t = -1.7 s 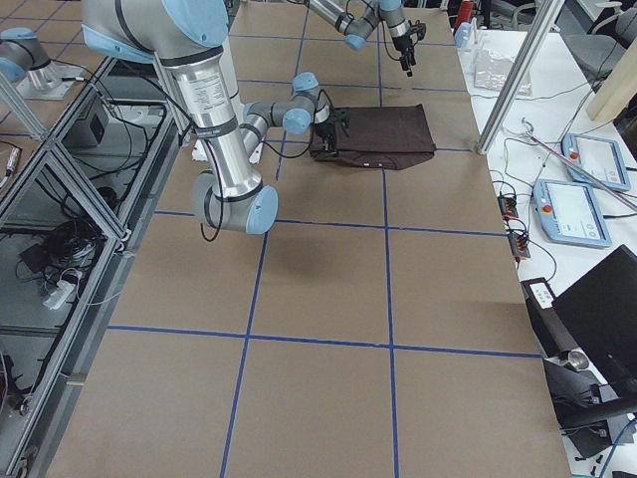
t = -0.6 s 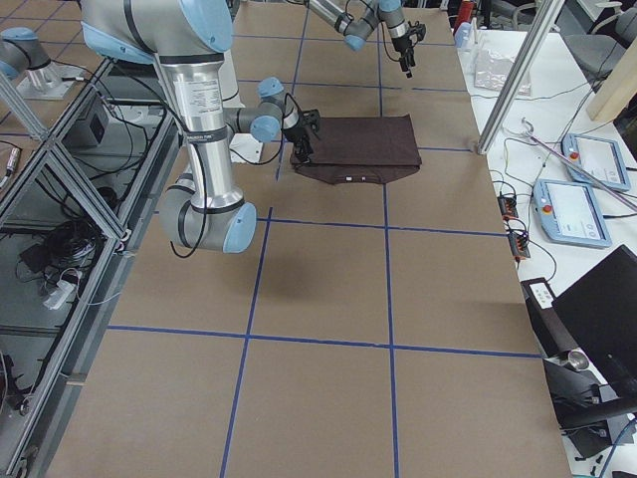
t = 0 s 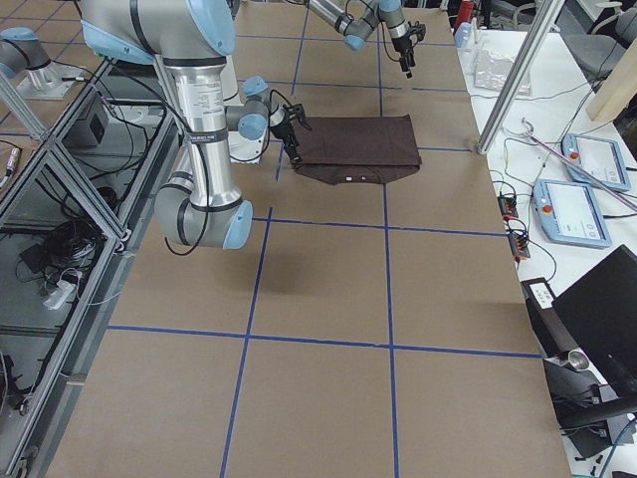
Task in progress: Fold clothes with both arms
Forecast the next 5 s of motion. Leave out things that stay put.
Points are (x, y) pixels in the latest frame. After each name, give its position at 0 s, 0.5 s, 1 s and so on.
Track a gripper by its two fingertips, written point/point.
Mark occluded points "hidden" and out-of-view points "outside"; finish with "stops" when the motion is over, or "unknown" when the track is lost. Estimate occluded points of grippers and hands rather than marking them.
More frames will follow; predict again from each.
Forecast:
robot's right gripper: (295, 147)/(299, 160) (294, 151)/(299, 158) (291, 153)/(295, 158) (292, 155)/(292, 156) (294, 154)/(294, 154) (295, 163)/(295, 163) (290, 169)/(290, 169) (288, 165)/(289, 168) (294, 143)/(296, 159) (310, 148)/(313, 162) (309, 157)/(313, 169)

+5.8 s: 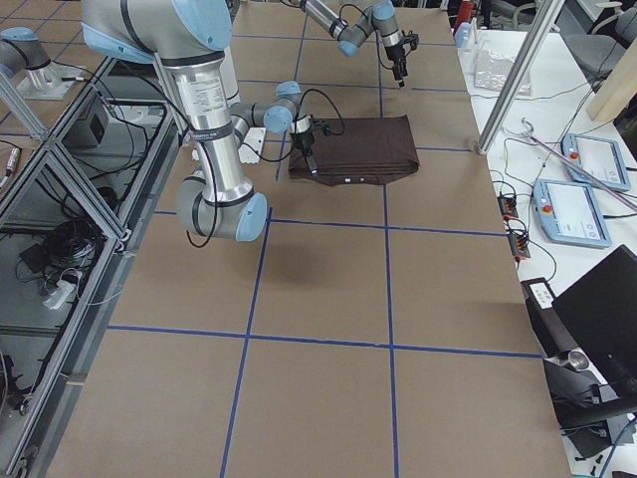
robot's left gripper: (404, 78)/(401, 88) (404, 78)/(401, 88) (393, 85)/(391, 93) (342, 100)/(342, 104) (302, 114)/(304, 117) (294, 119)/(297, 121) stops
robot's right gripper: (310, 167)/(315, 178) (319, 178)/(325, 187) (317, 159)/(320, 175) (319, 145)/(316, 166) stops

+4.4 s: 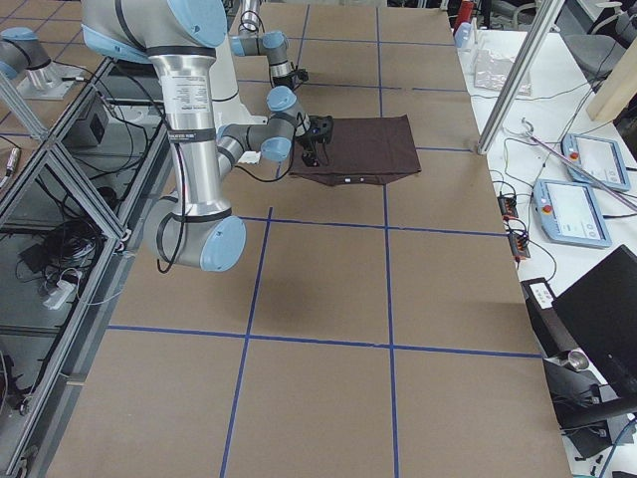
robot's left gripper: (291, 121)/(293, 123) (291, 121)/(293, 123) (292, 122)/(293, 123) (294, 122)/(294, 122) (295, 122)/(295, 122) (295, 121)/(295, 121) (295, 121)/(295, 121) (295, 121)/(295, 121) (295, 121)/(295, 121) (295, 120)/(295, 120) (290, 96)/(290, 96)
robot's right gripper: (321, 144)/(317, 165) (321, 144)/(317, 165) (321, 144)/(318, 165) (319, 144)/(313, 164) (305, 146)/(297, 158) (298, 155)/(290, 165) (300, 163)/(292, 173) (300, 165)/(292, 175) (298, 168)/(295, 172) (301, 163)/(301, 164) (300, 139)/(299, 139)

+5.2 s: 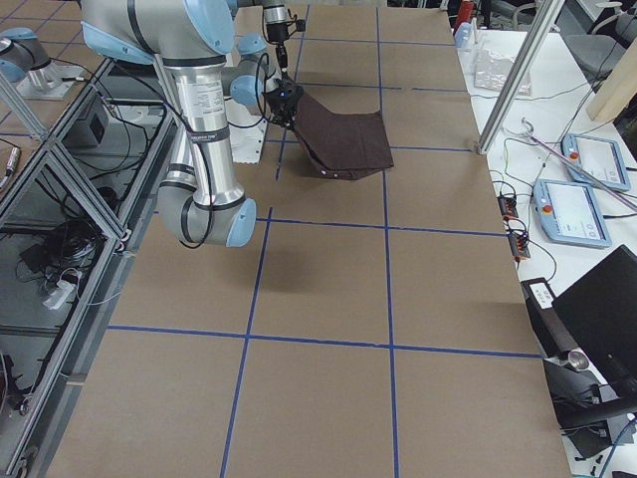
robot's left gripper: (285, 81)/(285, 81) (291, 82)/(291, 82) (318, 84)/(318, 84) (343, 94)/(343, 95) (361, 102)/(361, 103) (370, 105)/(370, 106) (373, 108)/(374, 112) (373, 99)/(374, 107) stops
robot's right gripper: (293, 128)/(292, 129) (296, 131)/(295, 132) (325, 127)/(324, 128) (349, 138)/(348, 139) (356, 148)/(356, 149) (359, 150)/(359, 151) (361, 152)/(358, 156) (360, 132)/(352, 148) (356, 142)/(352, 156) (375, 157)/(372, 170) (394, 169)/(392, 181)

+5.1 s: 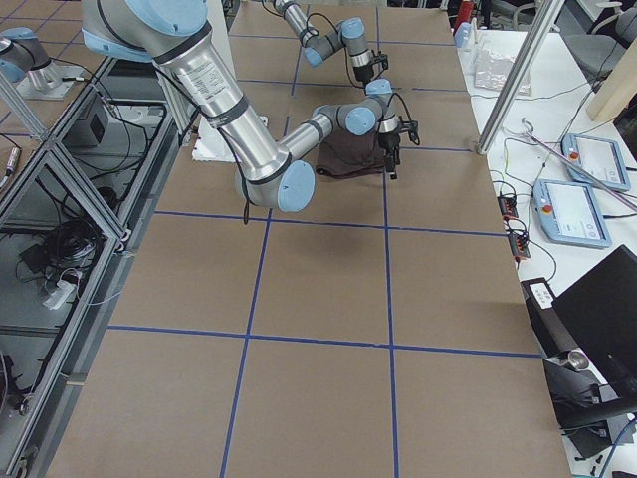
robot's left gripper: (371, 101)/(372, 110) (370, 111)/(372, 122) (371, 114)/(372, 125) (383, 107)/(385, 119) (392, 100)/(394, 112) (388, 91)/(388, 102) (374, 56)/(370, 67) (375, 9)/(368, 20) outside outside outside
robot's right gripper: (396, 166)/(393, 179) (399, 154)/(396, 169) (398, 154)/(396, 169) (398, 154)/(396, 169) (398, 153)/(396, 168) (392, 145)/(390, 162) (386, 157)/(389, 176) (376, 208)/(384, 231) (337, 281)/(337, 313) (307, 303)/(304, 337) (307, 300)/(304, 333)

